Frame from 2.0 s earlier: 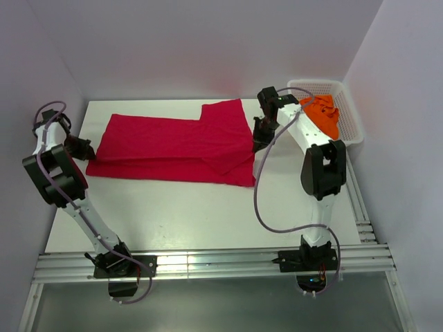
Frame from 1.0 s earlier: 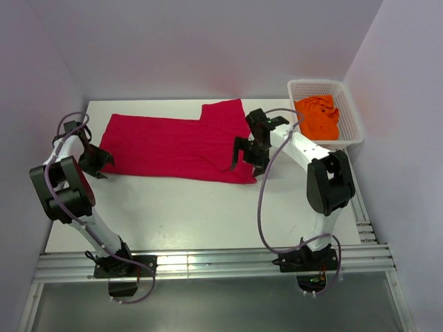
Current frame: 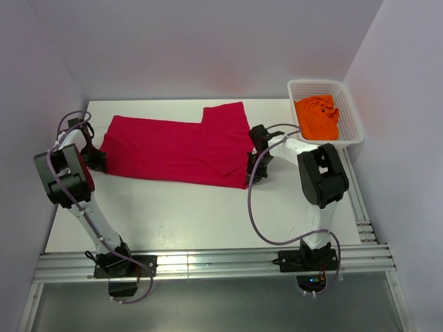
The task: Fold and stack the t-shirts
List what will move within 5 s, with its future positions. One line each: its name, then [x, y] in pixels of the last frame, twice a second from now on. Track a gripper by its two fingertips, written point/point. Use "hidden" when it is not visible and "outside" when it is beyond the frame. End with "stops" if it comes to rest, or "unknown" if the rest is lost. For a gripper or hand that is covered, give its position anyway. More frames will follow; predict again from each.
red t-shirt: [180, 148] [193, 163] stops
robot's left gripper: [105, 172]/[105, 172] [114, 194]/[115, 193] [113, 201]/[119, 193] [114, 200]/[119, 194] [115, 204]/[119, 197] stops
robot's right gripper: [248, 185]/[249, 185] [269, 194]/[271, 195] [259, 165]/[278, 171] [249, 179]/[264, 183] [250, 183]/[262, 185] [247, 174]/[258, 176] [247, 174]/[259, 177] [247, 182]/[258, 185] [243, 170]/[254, 174] [244, 183]/[255, 186] [241, 176]/[252, 179]

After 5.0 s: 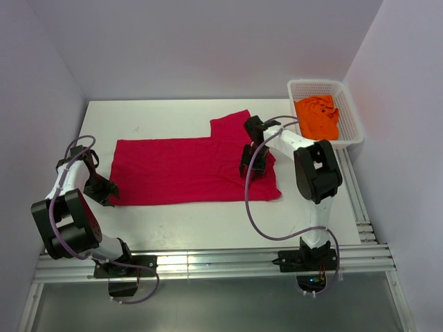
robot's right gripper: [241, 176]/[252, 180] [248, 182]/[248, 182] [238, 157]/[238, 157] [240, 170]/[250, 172] [242, 175]/[250, 177] [246, 179]/[253, 181] [247, 182]/[254, 184] [249, 181]/[251, 182] [251, 182]/[251, 182] [237, 148]/[239, 148] [229, 147]/[246, 153]

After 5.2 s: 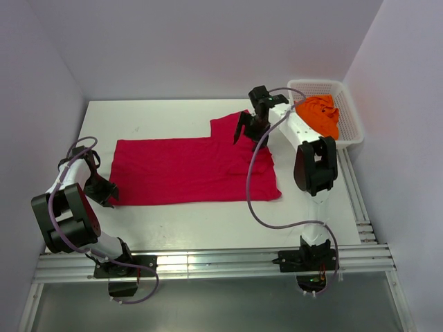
red t-shirt: [195, 165] [195, 165] [195, 165] [195, 165] [195, 165] [195, 162] [195, 161] [195, 161] [195, 161] [202, 167] [208, 170]
robot's left gripper: [113, 207]/[117, 201] [113, 206]/[118, 201] [114, 206]/[118, 201] [114, 206]/[118, 201] [114, 206]/[118, 201] [114, 206]/[118, 201] [113, 206]/[117, 201] [109, 178]/[113, 173] [114, 164]/[117, 160] [114, 172]/[117, 168] [114, 166]/[118, 162]
robot's right gripper: [234, 144]/[251, 151] [238, 157]/[253, 162] [238, 158]/[252, 163] [237, 160]/[245, 163] [240, 162]/[240, 162] [231, 144]/[231, 144] [214, 149]/[230, 155] [247, 134]/[265, 142] [260, 174]/[261, 175] [266, 190]/[266, 191] [277, 183]/[283, 186]

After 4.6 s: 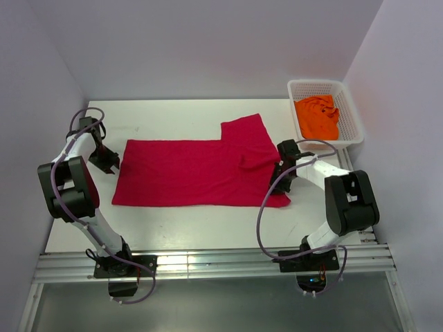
robot's left gripper: [114, 173]/[117, 169] [114, 157]/[117, 153] [121, 139]/[123, 135] [129, 143]/[131, 139] [132, 137]/[134, 133] [131, 133]/[133, 130] [131, 138]/[133, 134] [130, 140]/[132, 136] [131, 145]/[132, 141] [127, 148]/[129, 145] [126, 148]/[128, 145]
robot's right gripper: [269, 193]/[270, 193] [271, 160]/[284, 167] [257, 118]/[271, 125] [263, 117]/[276, 124] [258, 112]/[269, 120] [254, 110]/[264, 119] [250, 112]/[259, 120] [261, 114]/[270, 121] [258, 118]/[267, 124] [256, 120]/[262, 124] [257, 123]/[257, 123]

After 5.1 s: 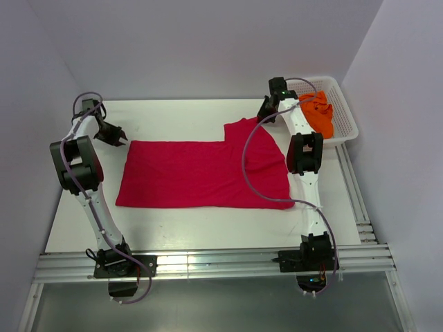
robot's left gripper: [125, 144]/[126, 140] [127, 139]/[129, 135] [134, 140]/[136, 136] [125, 130]/[128, 126] [131, 143]/[134, 137] [130, 146]/[136, 138] [131, 148]/[134, 143] [131, 147]/[135, 140] [128, 139]/[135, 129] [135, 142]/[139, 136] [140, 141]/[140, 141]

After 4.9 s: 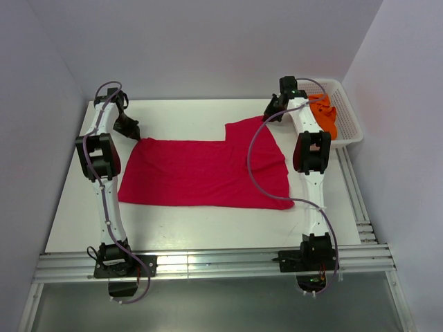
red t-shirt: [210, 169] [210, 169] [209, 169] [208, 169] [208, 173] [206, 182] stops
robot's left gripper: [139, 141]/[140, 140] [139, 140]/[139, 140] [135, 144]/[135, 144] [130, 139]/[130, 139] [128, 149]/[128, 149] [120, 165]/[120, 165] [110, 187]/[121, 176] [107, 177]/[113, 170] [110, 175]/[115, 170] [113, 177]/[117, 172] [116, 181]/[119, 177]
robot's right gripper: [263, 122]/[263, 122] [263, 121]/[263, 121] [265, 124]/[265, 124] [269, 113]/[269, 113] [263, 125]/[263, 125] [273, 153]/[273, 153] [270, 174]/[289, 182] [260, 136]/[276, 144] [239, 142]/[252, 147] [236, 150]/[250, 154] [238, 165]/[248, 167]

